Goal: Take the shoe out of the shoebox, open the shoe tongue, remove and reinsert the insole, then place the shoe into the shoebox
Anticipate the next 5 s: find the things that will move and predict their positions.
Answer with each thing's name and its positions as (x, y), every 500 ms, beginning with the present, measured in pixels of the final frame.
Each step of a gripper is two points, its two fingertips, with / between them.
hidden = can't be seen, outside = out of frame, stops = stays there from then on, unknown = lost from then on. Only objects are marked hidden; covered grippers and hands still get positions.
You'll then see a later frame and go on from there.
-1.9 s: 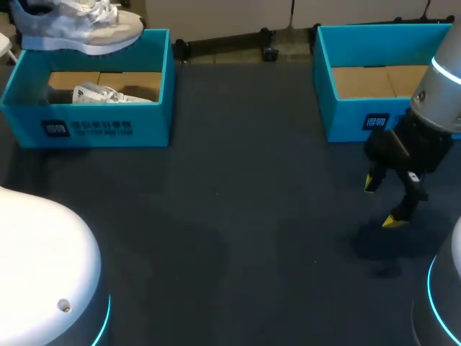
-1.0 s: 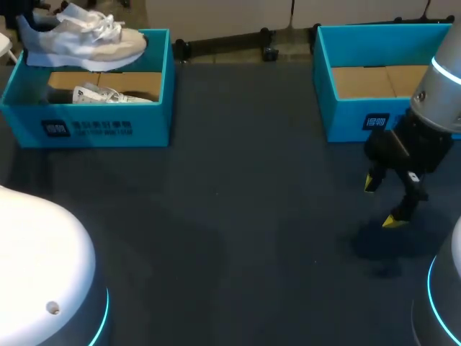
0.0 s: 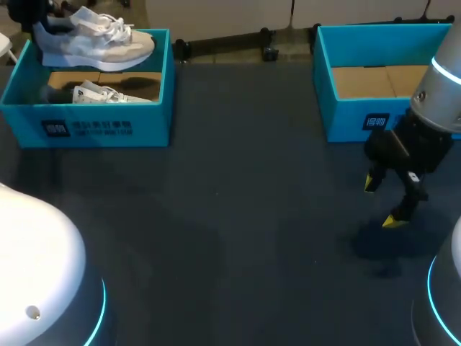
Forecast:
beige and white sneaker: (92, 42) (97, 52) (102, 61) (106, 67) (107, 70) stops
robot's left gripper: (40, 41)/(33, 40) (46, 52)/(39, 50) (51, 61)/(45, 60) (57, 66)/(51, 65) (62, 69)/(54, 68) (72, 69)/(52, 65) (76, 55)/(44, 52) (66, 48)/(32, 45) (55, 66)/(19, 62) (52, 69)/(15, 65) (48, 77)/(11, 73)

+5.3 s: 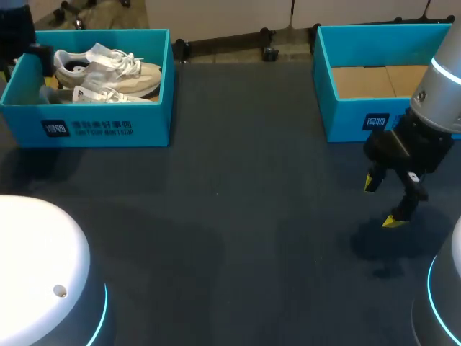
white sneaker with black logo: (98, 107) (98, 107) (98, 107) (98, 107) (98, 107) (98, 107) (98, 107) (98, 107) (98, 107) (97, 103) (92, 86)
robot's left gripper: (46, 85)/(9, 81) (55, 93)/(19, 89) (57, 97)/(23, 94) (61, 101)/(29, 98) (64, 104)/(32, 101) (62, 105)/(33, 103) (59, 109)/(32, 107) (57, 112)/(32, 110) (52, 116)/(39, 114) (47, 108)/(39, 107) (36, 87)/(29, 87)

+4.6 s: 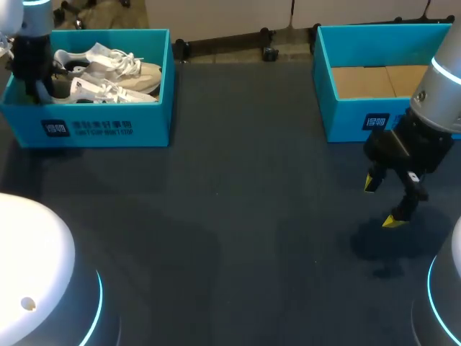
white sneaker with black logo: (97, 102) (90, 82) (83, 63) (76, 46) (76, 48) (86, 63) (109, 94) (115, 106) (160, 150) (195, 185) (218, 208)
robot's left gripper: (45, 104)/(38, 104) (34, 83)/(27, 83) (25, 65)/(17, 65) (16, 47)/(8, 47) (11, 54)/(2, 54) (17, 71)/(8, 71) (36, 94)/(26, 93) (42, 104)/(33, 104) (81, 144)/(71, 144) (127, 193)/(118, 193) (144, 208)/(135, 208)

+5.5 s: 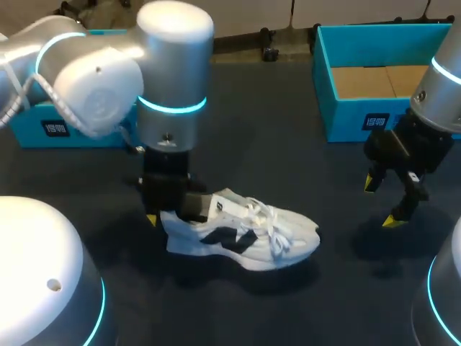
white sneaker with black logo: (240, 231) (252, 240) (268, 246) (282, 249) (287, 252) stops
robot's left gripper: (165, 223)/(156, 222) (182, 229)/(174, 228) (198, 233)/(190, 232) (214, 233)/(206, 232) (220, 236)/(212, 235) (225, 238)/(210, 236) (240, 234)/(201, 230) (223, 215)/(179, 220) (187, 207)/(142, 221) (178, 204)/(137, 226) (161, 191)/(130, 223)

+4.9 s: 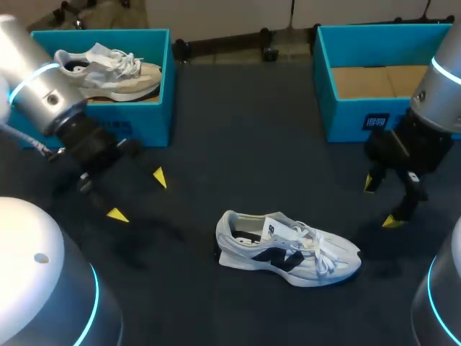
robot's left gripper: (163, 190)/(130, 220) (161, 194)/(141, 229) (157, 199)/(147, 233) (165, 202)/(155, 235) (185, 210)/(175, 242) (203, 218)/(191, 249) (216, 222)/(205, 254) (223, 221)/(213, 253) (230, 220)/(221, 252) (237, 221)/(229, 253) (241, 224)/(234, 255)

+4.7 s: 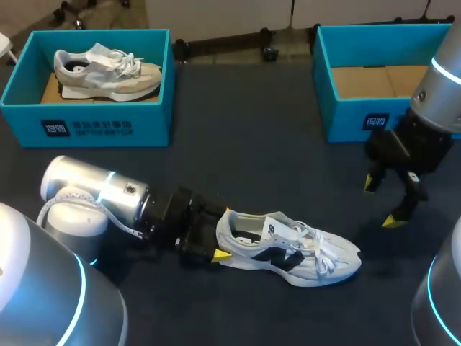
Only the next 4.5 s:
white sneaker with black logo: (287, 250) (287, 250) (287, 250) (287, 250) (287, 250) (287, 250) (287, 250) (287, 249) (285, 243) (282, 238)
robot's left gripper: (238, 223)/(230, 255) (244, 226)/(237, 258) (250, 228)/(243, 259) (250, 230)/(244, 259) (244, 228)/(236, 259) (244, 229)/(235, 261) (246, 228)/(238, 260) (247, 229)/(240, 259) (244, 227)/(240, 257) (240, 223)/(238, 252)

